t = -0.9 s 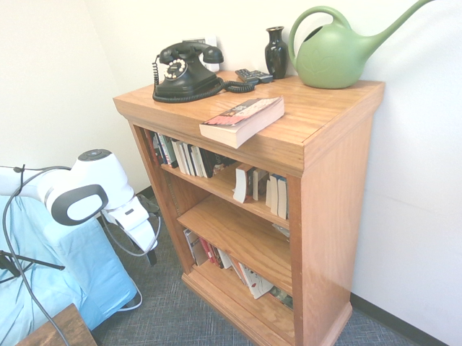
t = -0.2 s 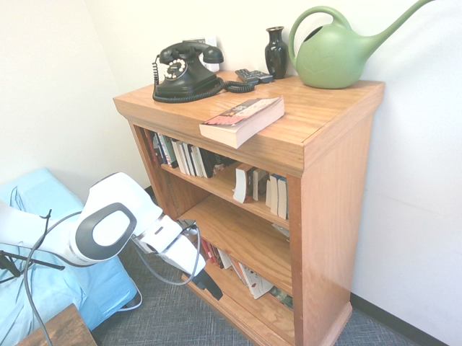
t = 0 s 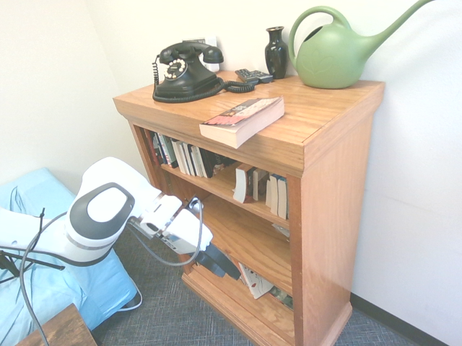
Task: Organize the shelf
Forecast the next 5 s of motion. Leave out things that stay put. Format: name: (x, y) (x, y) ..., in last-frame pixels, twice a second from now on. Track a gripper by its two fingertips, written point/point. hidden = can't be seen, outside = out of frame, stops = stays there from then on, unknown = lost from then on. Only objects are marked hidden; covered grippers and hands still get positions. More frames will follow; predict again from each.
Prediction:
red and black paperback book: (243, 120) (243, 120) (243, 118) (244, 119) (244, 119) (244, 119) (246, 117) (250, 114) (242, 126) (217, 159) (192, 192)
robot gripper: (238, 278)/(222, 275) (235, 176)/(235, 203) (208, 99)/(224, 139) (214, 111)/(228, 144) (211, 105)/(222, 140) (211, 104)/(218, 136) (216, 113)/(219, 133) (219, 118)/(219, 131) (209, 130)/(208, 142) (184, 163)/(180, 173) (159, 195)/(152, 203)

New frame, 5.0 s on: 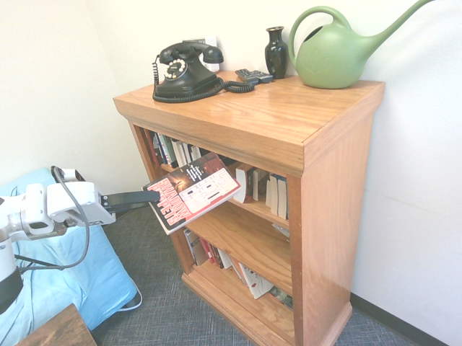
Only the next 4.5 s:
red and black paperback book: (192, 192) (196, 192) (199, 192) (202, 187) (205, 182) (209, 177) (215, 171) stops
robot gripper: (159, 195)/(152, 203) (168, 192)/(162, 198) (178, 190)/(172, 194) (184, 183)/(177, 187) (190, 177)/(183, 181) (197, 170)/(190, 174) (209, 165)/(201, 169) (215, 169)/(206, 171) (213, 168)/(202, 168) (212, 168)/(197, 166)

